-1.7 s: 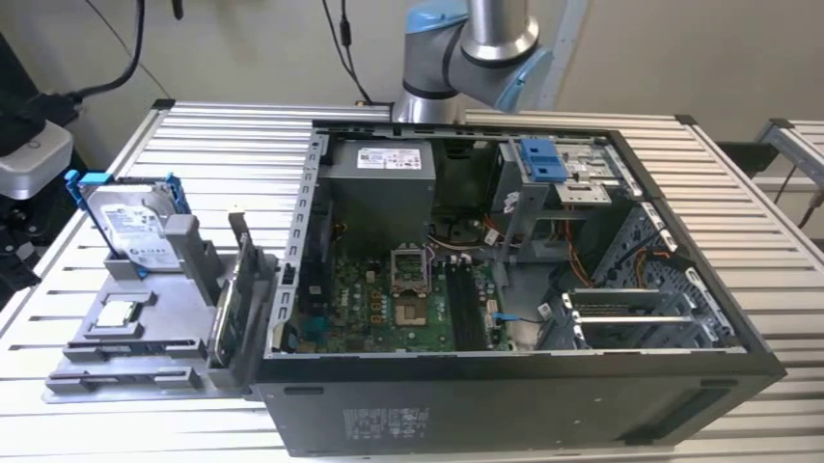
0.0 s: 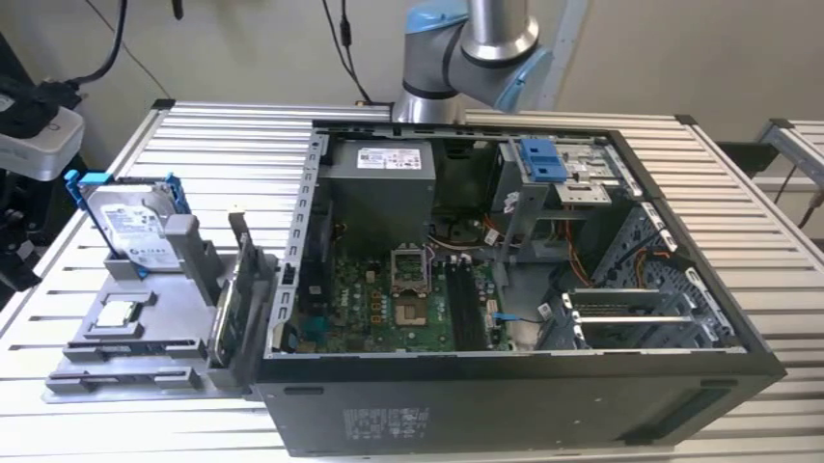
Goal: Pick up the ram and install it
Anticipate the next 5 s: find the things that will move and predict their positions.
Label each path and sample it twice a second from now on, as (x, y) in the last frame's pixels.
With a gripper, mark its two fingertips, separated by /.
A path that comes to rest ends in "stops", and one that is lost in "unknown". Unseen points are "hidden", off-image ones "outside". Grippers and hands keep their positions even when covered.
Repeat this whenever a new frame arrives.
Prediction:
gripper: (26, 290)/(25, 290) (26, 290)/(26, 291) (29, 291)/(29, 291) (34, 291)/(34, 292) (36, 291)/(35, 292) (37, 292)/(37, 293) (39, 292)/(38, 292) (43, 286)/(42, 287) (43, 285)/(43, 286) (49, 278)/(37, 293) (56, 269)/(28, 302)

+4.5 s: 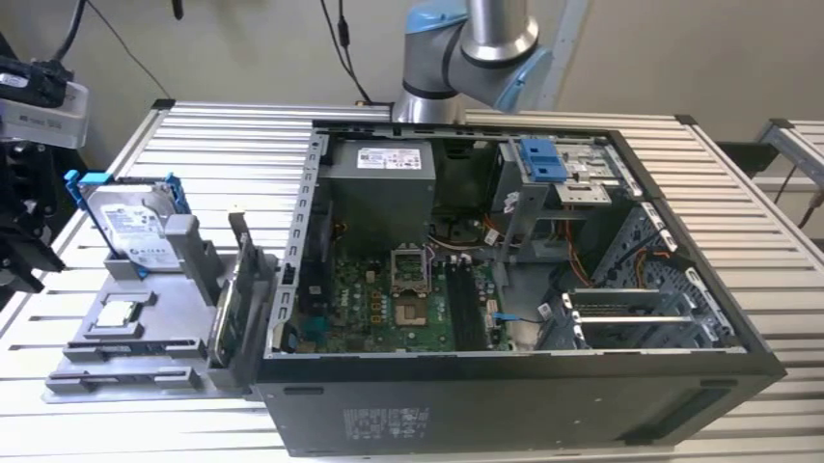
gripper: (49, 278)/(37, 293) (56, 269)/(28, 302) (57, 270)/(30, 304) (59, 273)/(33, 307) (61, 277)/(36, 310) (63, 281)/(38, 314) (65, 284)/(41, 317) (67, 287)/(44, 320) (70, 290)/(47, 322) stops

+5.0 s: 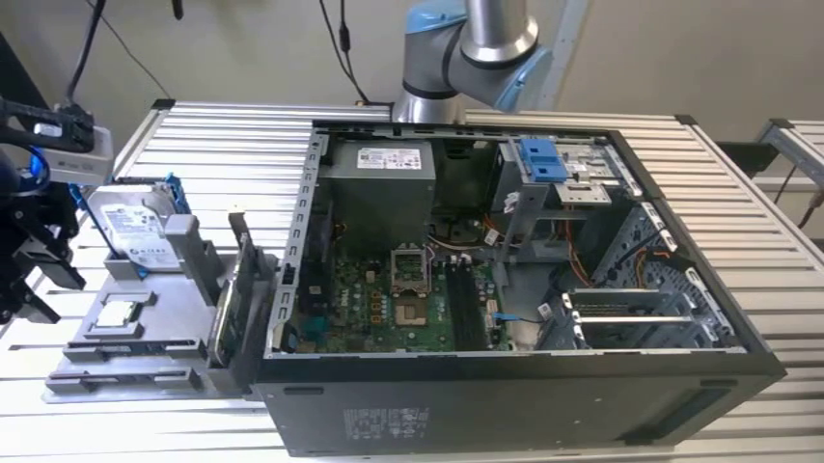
gripper: (73, 293)/(51, 326) (73, 293)/(51, 326) (75, 296)/(54, 329) (78, 300)/(57, 332) (81, 304)/(61, 336) (84, 307)/(64, 339) (87, 310)/(68, 342) (90, 314)/(71, 345) (92, 317)/(74, 349) (95, 320)/(78, 352) (97, 324)/(81, 355)

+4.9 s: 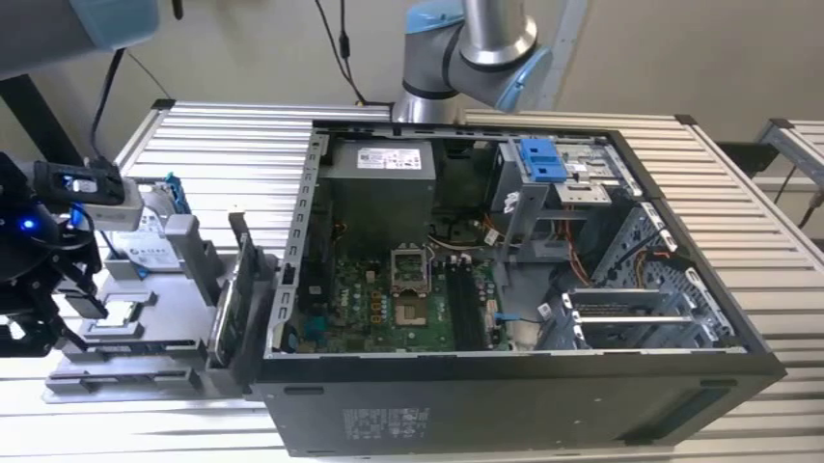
gripper: (97, 323)/(80, 355) (99, 327)/(83, 358) (101, 331)/(85, 362) (103, 336)/(86, 367) (104, 340)/(88, 371) (106, 344)/(91, 375) (109, 347)/(94, 378) (113, 350)/(98, 381) (116, 353)/(102, 384) (120, 357)/(106, 387) (122, 359)/(108, 389)

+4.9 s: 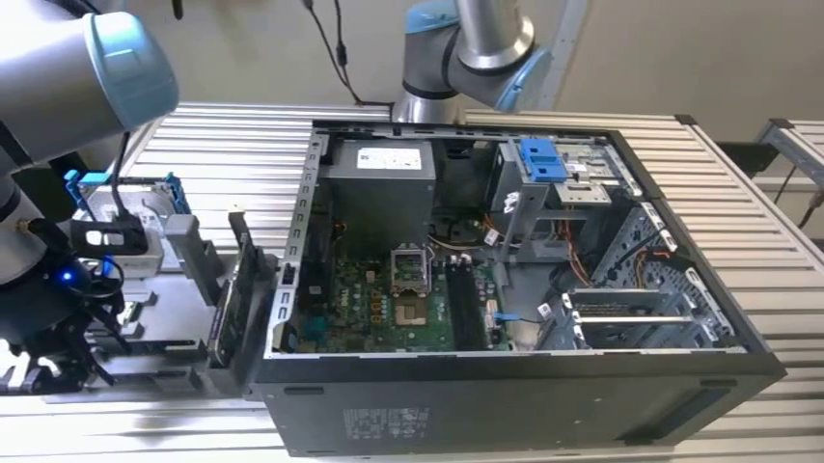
gripper: (122, 359)/(108, 389) (122, 361)/(109, 391) (125, 364)/(111, 393) (127, 366)/(114, 395) (129, 368)/(117, 397) (130, 369)/(117, 398) (130, 369)/(118, 398) (127, 377)/(121, 390) stops

